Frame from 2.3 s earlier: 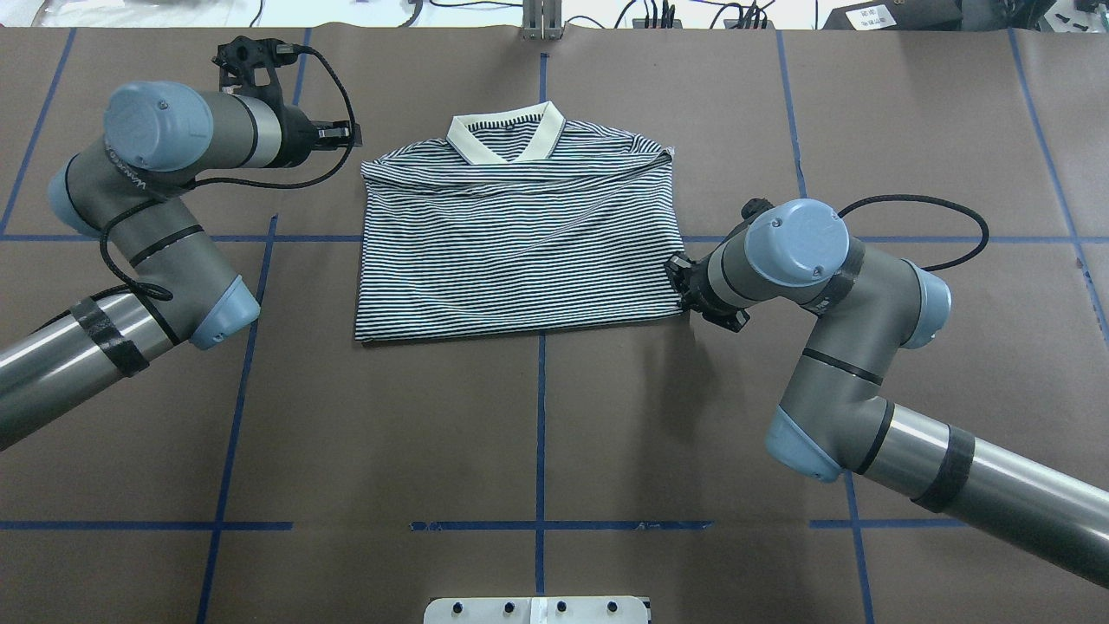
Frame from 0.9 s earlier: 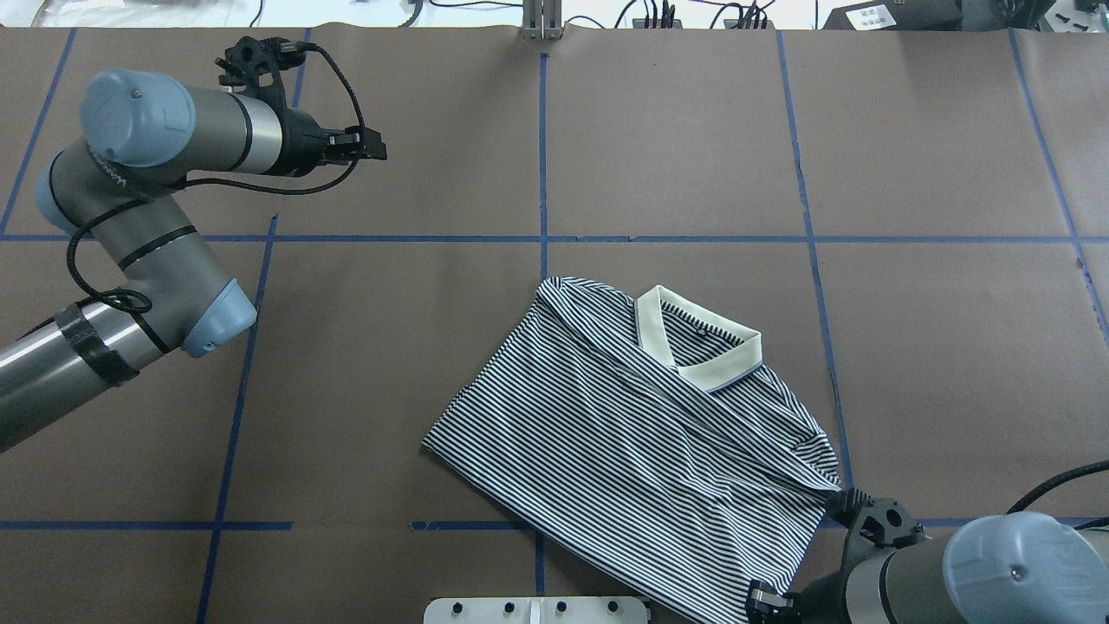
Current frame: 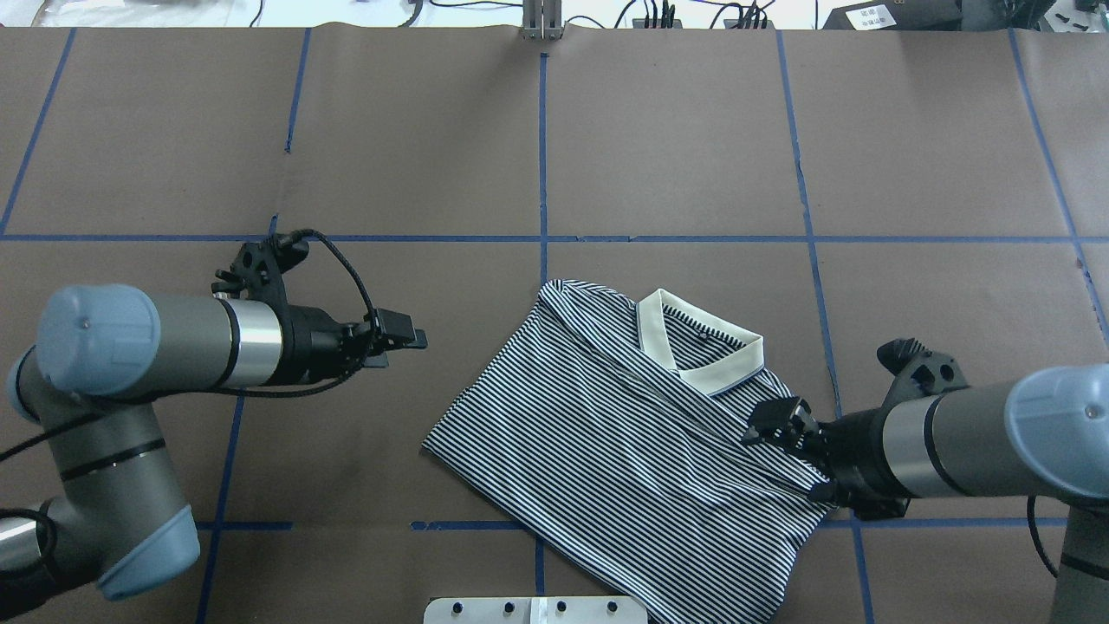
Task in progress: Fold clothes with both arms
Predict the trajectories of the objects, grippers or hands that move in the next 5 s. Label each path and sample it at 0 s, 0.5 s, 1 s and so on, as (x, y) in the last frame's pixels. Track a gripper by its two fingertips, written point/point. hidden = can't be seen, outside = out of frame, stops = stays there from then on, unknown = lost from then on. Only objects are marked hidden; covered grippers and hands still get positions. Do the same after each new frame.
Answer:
striped shirt with white collar: (643, 449) (643, 449) (643, 449) (643, 449) (643, 449) (643, 449) (643, 449) (616, 417) (578, 372) (541, 327) (533, 317)
robot's left gripper: (389, 351)/(425, 334) (421, 423)/(457, 408) (420, 432)/(455, 419) (417, 439)/(452, 426) (418, 443)/(451, 431) (421, 441)/(448, 431) (431, 433)/(432, 432) (406, 365)/(407, 364) (415, 225)/(416, 225) (420, 159)/(421, 159) (412, 141)/(420, 140)
robot's right gripper: (746, 448)/(808, 499) (753, 355)/(808, 407) (743, 344)/(796, 394) (737, 339)/(790, 389) (735, 338)/(788, 388) (735, 336)/(788, 387) (732, 336)/(785, 386) (726, 328)/(778, 379) (729, 324)/(781, 375) (735, 313)/(786, 364) (732, 307)/(782, 358)

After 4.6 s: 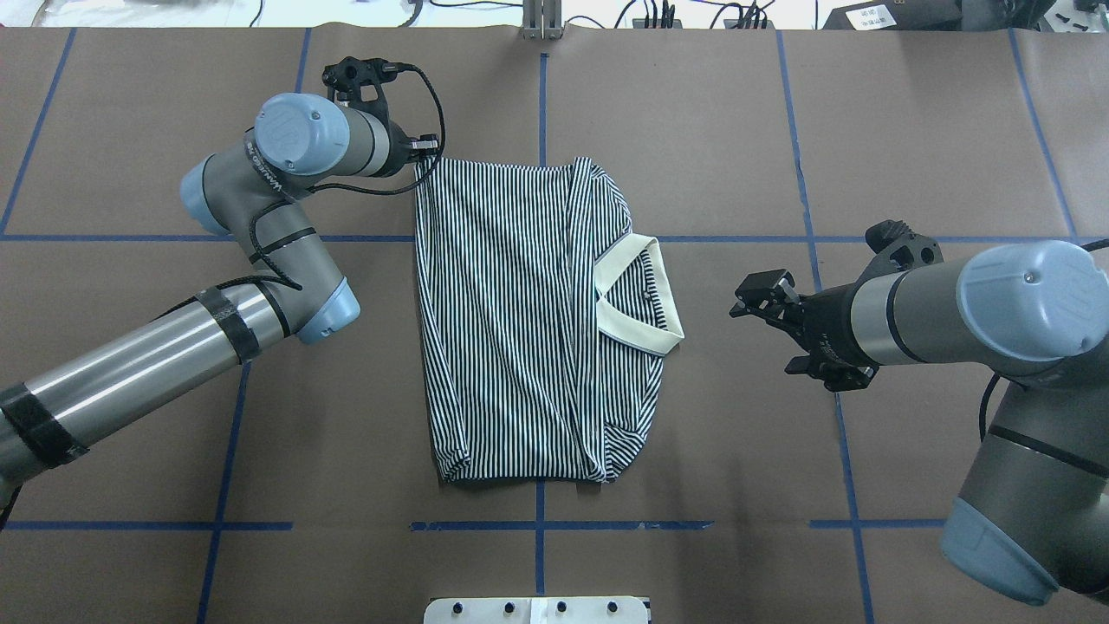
robot's left gripper: (419, 156)/(420, 156) (408, 140)/(422, 139) (398, 215)/(421, 213) (412, 349)/(447, 350) (419, 407)/(455, 410) (423, 422)/(459, 425) (423, 426)/(462, 429) (421, 430)/(462, 433) (412, 431)/(457, 435) (381, 430)/(426, 433) (359, 406)/(404, 409)
robot's right gripper: (735, 312)/(786, 364) (729, 305)/(779, 356) (703, 284)/(752, 335) (701, 278)/(749, 329) (698, 276)/(747, 326) (697, 274)/(746, 325) (696, 274)/(745, 325) (696, 275)/(745, 325) (697, 275)/(745, 326) (696, 275)/(744, 326) (681, 270)/(729, 320)

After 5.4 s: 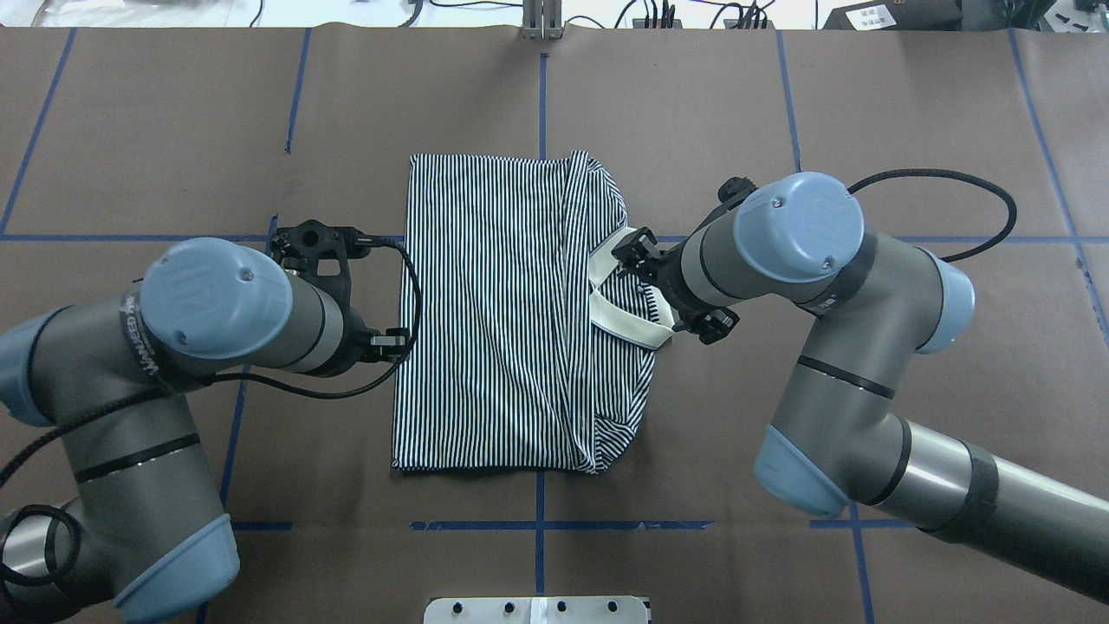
robot's left gripper: (348, 353)/(394, 353) (337, 321)/(384, 319) (340, 317)/(387, 315) stops
robot's right gripper: (622, 277)/(673, 325) (568, 341)/(627, 377) (557, 409)/(624, 421) (562, 442)/(629, 442) (569, 447)/(635, 442) (607, 441)/(673, 432) (684, 430)/(751, 411) (639, 397)/(706, 380) (565, 367)/(628, 356) (556, 360)/(618, 350) (574, 351)/(635, 340)

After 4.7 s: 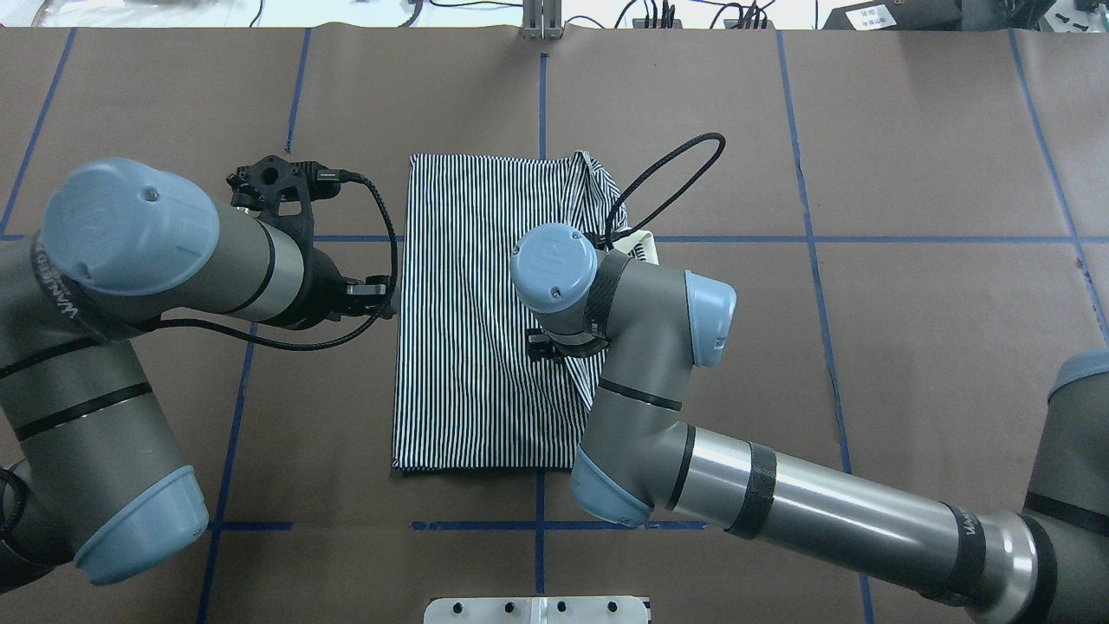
robot's right gripper: (561, 358)/(623, 347) (591, 340)/(653, 330) (650, 340)/(713, 328) (595, 307)/(658, 297) (548, 287)/(609, 279) (556, 280)/(614, 272) (594, 263)/(653, 254) (626, 254)/(687, 242) (614, 295)/(680, 297) (596, 358)/(655, 385) (584, 398)/(628, 432)

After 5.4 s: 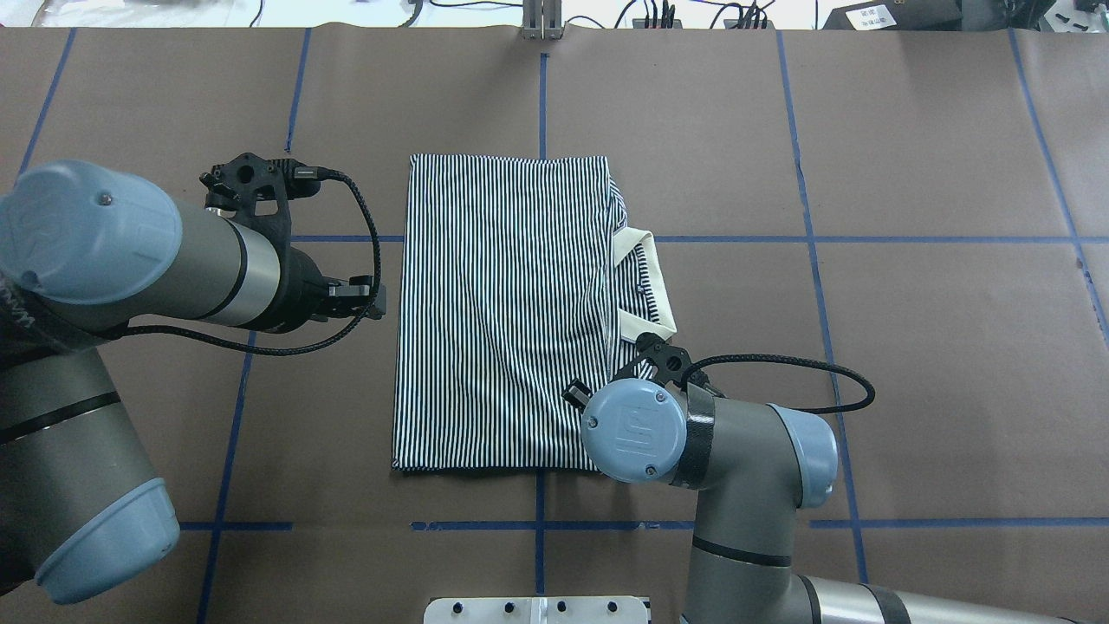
robot's left gripper: (329, 311)/(378, 309) (329, 311)/(378, 309) (328, 311)/(378, 309) (328, 311)/(378, 309) (328, 310)/(377, 308) (329, 315)/(379, 310) (354, 370)/(402, 357) (370, 405)/(415, 392) (378, 437)/(418, 426) (380, 451)/(415, 443) (373, 467)/(407, 459)
robot's right gripper: (591, 409)/(633, 444) (599, 417)/(636, 449) (600, 420)/(635, 450) (603, 426)/(631, 449) (615, 439)/(616, 439) stops

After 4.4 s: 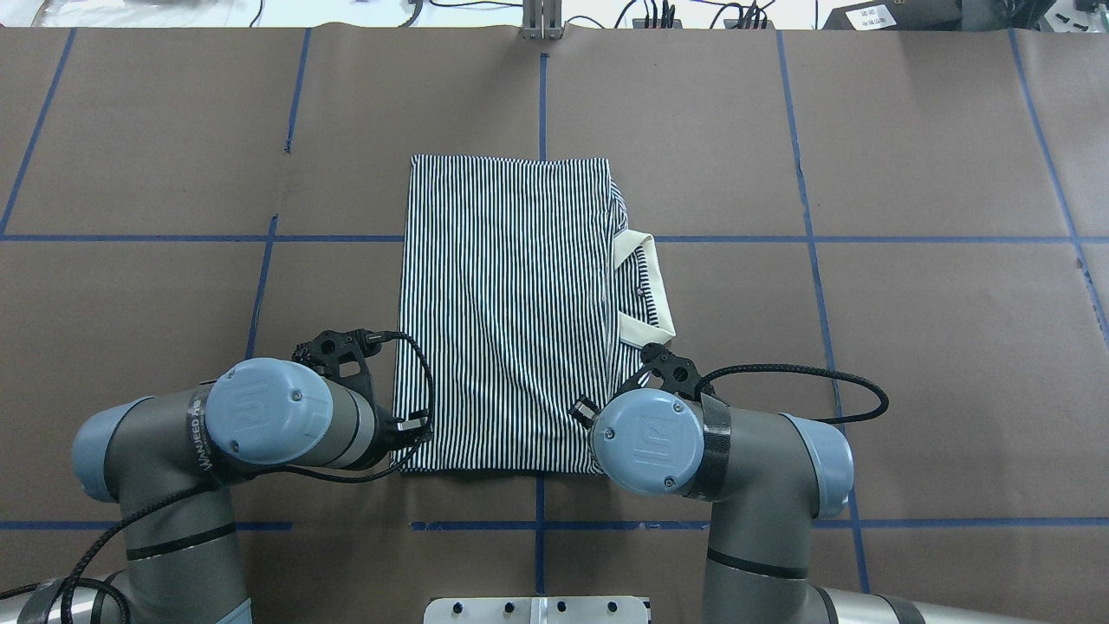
robot's left gripper: (381, 448)/(415, 439) (373, 466)/(407, 458) (376, 470)/(405, 463) (381, 475)/(409, 469) (389, 480)/(406, 476) (401, 478)/(402, 478) (398, 475)/(400, 474) (384, 462)/(408, 458) (385, 463)/(410, 459) (402, 464)/(403, 464) (410, 467)/(411, 467)

